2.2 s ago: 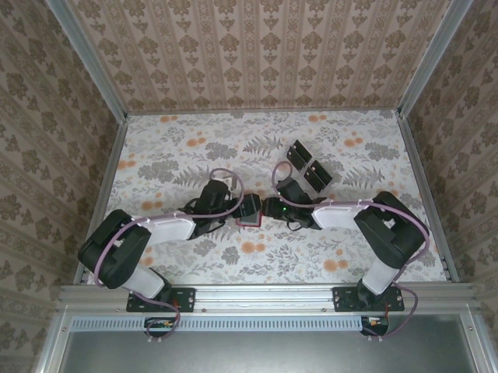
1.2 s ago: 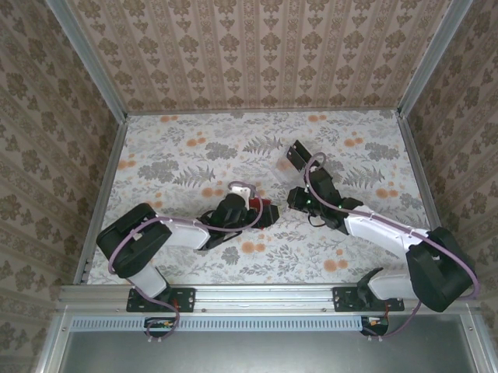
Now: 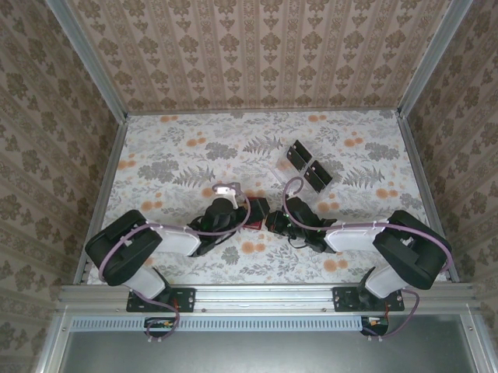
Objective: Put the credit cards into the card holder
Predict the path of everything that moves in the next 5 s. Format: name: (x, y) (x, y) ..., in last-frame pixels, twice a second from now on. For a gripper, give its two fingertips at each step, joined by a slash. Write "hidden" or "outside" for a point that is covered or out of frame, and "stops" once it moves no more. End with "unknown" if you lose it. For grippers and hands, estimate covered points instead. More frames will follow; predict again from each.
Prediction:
robot's left gripper: (248, 205)/(267, 201) (236, 191)/(255, 184) (218, 186)/(242, 185) (219, 203)/(243, 206) (221, 209)/(244, 212) (221, 213)/(245, 217) stops
robot's right gripper: (267, 220)/(267, 220) (255, 215)/(255, 215) (255, 220)/(255, 220) (254, 218)/(254, 218) (254, 218)/(254, 218) (254, 217)/(254, 217) (260, 195)/(268, 197) (261, 197)/(271, 198) (261, 204)/(266, 204) (265, 205)/(265, 205) (262, 203)/(262, 203)

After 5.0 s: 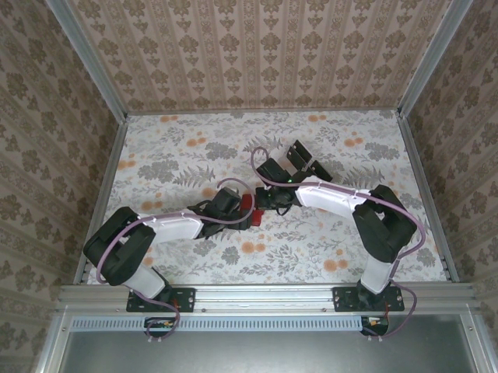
robot's right gripper: (262, 203)/(262, 203) (256, 204)/(256, 204) (253, 207)/(253, 207) stops

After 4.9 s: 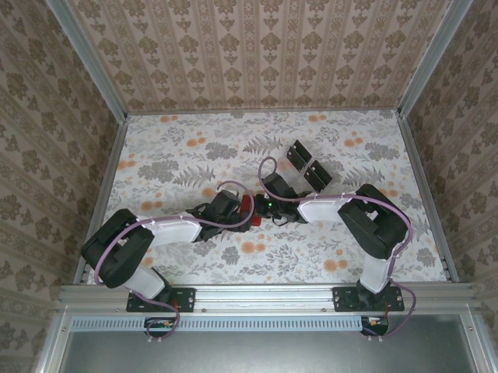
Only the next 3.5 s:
robot's left gripper: (221, 214)/(246, 219) (221, 214)/(246, 218) (221, 214)/(246, 219) (221, 214)/(246, 219) (221, 215)/(246, 219) (221, 214)/(246, 219) (193, 193)/(220, 191) (135, 186)/(164, 180)
robot's right gripper: (253, 210)/(253, 210) (252, 210)/(252, 210) (252, 210)/(252, 210) (253, 211)/(253, 211) (253, 211)/(253, 211) (247, 208)/(254, 209) (261, 158)/(282, 166) (348, 170)/(376, 180)

